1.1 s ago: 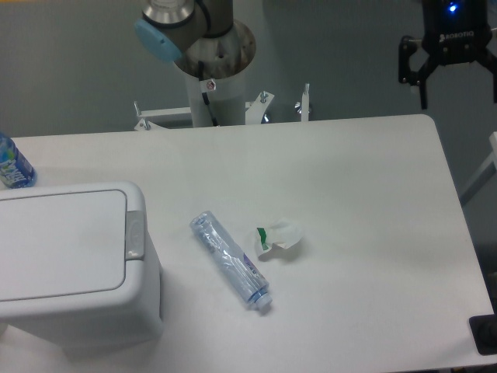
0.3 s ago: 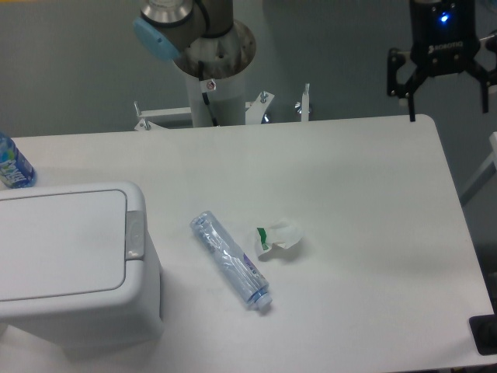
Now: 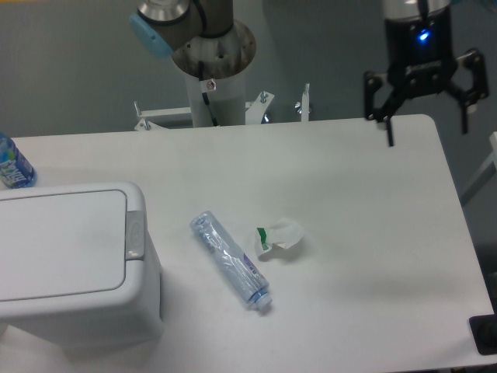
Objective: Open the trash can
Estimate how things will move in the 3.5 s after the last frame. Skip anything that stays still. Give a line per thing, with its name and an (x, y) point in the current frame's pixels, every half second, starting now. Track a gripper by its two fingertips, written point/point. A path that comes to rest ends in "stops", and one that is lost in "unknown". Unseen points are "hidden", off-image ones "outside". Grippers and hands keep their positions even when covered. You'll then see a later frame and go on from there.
gripper: (469, 126)/(400, 140) (355, 190)/(292, 200) (256, 230)/(193, 233) (209, 239)/(146, 237) (202, 242)/(141, 241) (202, 244)/(141, 243) (203, 248)/(142, 247) (233, 241)/(168, 242)

